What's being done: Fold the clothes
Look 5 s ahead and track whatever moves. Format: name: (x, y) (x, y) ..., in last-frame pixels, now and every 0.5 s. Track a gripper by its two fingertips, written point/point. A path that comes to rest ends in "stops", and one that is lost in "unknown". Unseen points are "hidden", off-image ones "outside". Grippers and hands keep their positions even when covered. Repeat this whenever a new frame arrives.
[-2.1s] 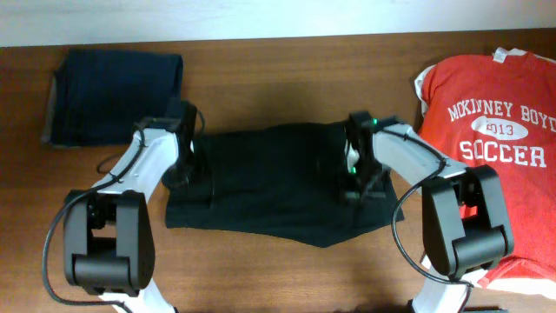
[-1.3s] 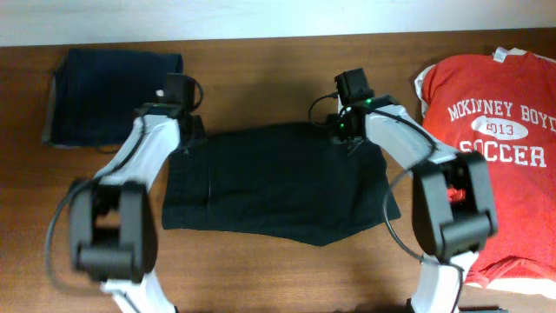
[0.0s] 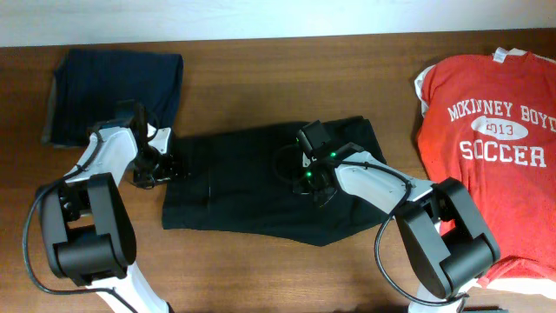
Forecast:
black shorts: (278, 182) (278, 182) (278, 182) (265, 166) (260, 158) (264, 159) (270, 160) (284, 163) (300, 167) stops
robot's left gripper: (164, 181)/(193, 177) (165, 178)/(190, 176) (181, 179)/(188, 179) (186, 135)/(186, 135) (205, 116)/(206, 116) (215, 113)/(215, 113) (211, 112)/(211, 112) (236, 113)/(237, 113) (304, 126)/(304, 126) (280, 127)/(295, 128) (291, 161)/(291, 161)
robot's right gripper: (296, 188)/(300, 188) (296, 187)/(300, 187) (296, 187)/(300, 187) (297, 162)/(297, 162) (268, 190)/(269, 190) (260, 143)/(260, 143) (306, 113)/(306, 113) (358, 209)/(358, 209) (354, 216)/(355, 216) (416, 177)/(429, 185) (345, 127)/(346, 127)

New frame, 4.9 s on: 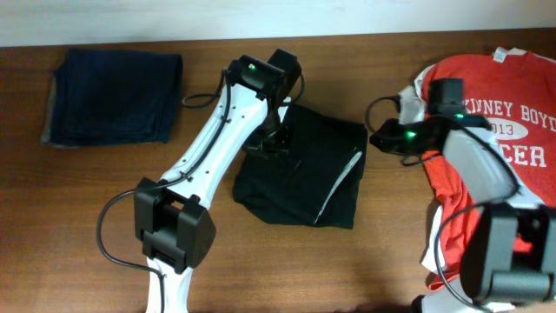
black shorts: (301, 169) (301, 167) (301, 162) (301, 160) (301, 160) (301, 157) (301, 156) (303, 156) (306, 160) stops
robot's left gripper: (271, 155)/(276, 156) (287, 202)/(287, 202) (237, 145)/(237, 145) (205, 150)/(205, 150) (205, 157)/(205, 157) (193, 155)/(193, 155) (255, 196)/(255, 196) (265, 205)/(265, 205) (262, 202)/(262, 202) (256, 159)/(271, 161) (261, 172)/(273, 175)
robot's right gripper: (372, 141)/(377, 142) (351, 125)/(351, 125) (349, 194)/(349, 194) (324, 178)/(348, 189) (317, 190)/(336, 202) (321, 145)/(321, 145) (323, 149)/(323, 149) (330, 156)/(330, 157) (339, 187)/(339, 187) (340, 207)/(341, 207) (340, 206)/(340, 207)

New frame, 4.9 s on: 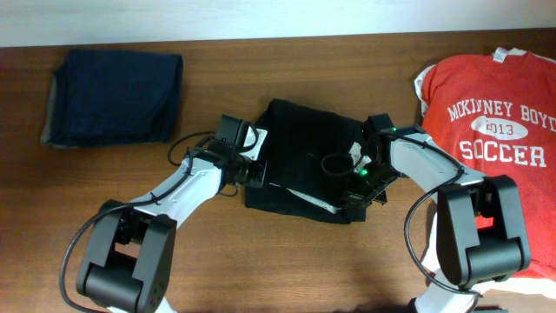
black shorts: (305, 163) (304, 163) (303, 165) (303, 165) (303, 165) (281, 156) (268, 155) (268, 155) (268, 155) (269, 155) (217, 79)
robot's left gripper: (260, 171)/(274, 174) (267, 147)/(267, 147) (220, 152)/(244, 153) (266, 182)/(266, 182) (263, 184)/(263, 184) (245, 190)/(245, 190) (254, 160)/(255, 160) (246, 175)/(246, 175) (206, 182)/(240, 163) (221, 172)/(226, 169) (211, 80)/(211, 80)
robot's right gripper: (340, 207)/(340, 207) (338, 189)/(338, 189) (334, 170)/(359, 178) (336, 211)/(336, 211) (377, 158)/(414, 172) stops

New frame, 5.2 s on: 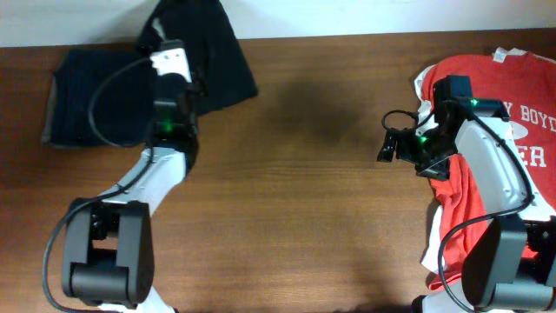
black shorts: (198, 52) (123, 71) (117, 87) (115, 89) (113, 89) stops
robot's left gripper: (178, 56)/(178, 56) (81, 99)/(82, 99) (70, 116)/(89, 91) (69, 73)/(71, 73) (75, 126)/(80, 123) (80, 79)/(80, 79) (97, 105)/(97, 105) (151, 119)/(151, 119) (65, 47)/(66, 47) (54, 110)/(55, 110) (170, 40)/(170, 40)

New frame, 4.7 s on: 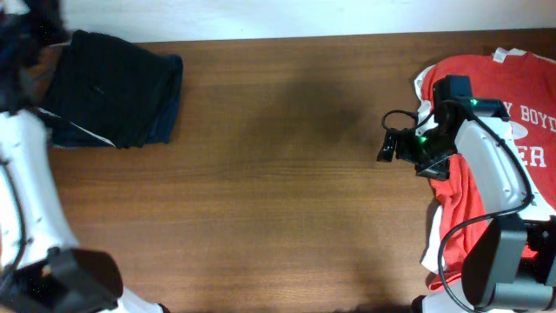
robot's left gripper: outside (183, 71)/(183, 71) (59, 28)/(59, 28) (65, 113)/(65, 113) (165, 61)/(179, 57) (162, 76)/(207, 67) stops
robot's right gripper: (379, 159)/(416, 172) (379, 159)/(416, 172) (379, 159)/(416, 172) (379, 159)/(416, 172) (379, 159)/(416, 172) (379, 159)/(416, 172) (412, 153)/(459, 160) (411, 220)/(460, 206) (404, 180)/(446, 182) (390, 191)/(435, 186) (389, 191)/(435, 186)

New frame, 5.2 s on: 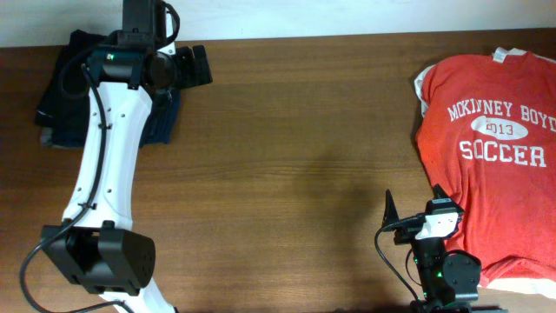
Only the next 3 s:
robot's left gripper: (161, 77)/(206, 68) (44, 109)/(119, 100) (123, 208)/(175, 202) (135, 203)/(178, 194) (155, 196)/(203, 202) stops

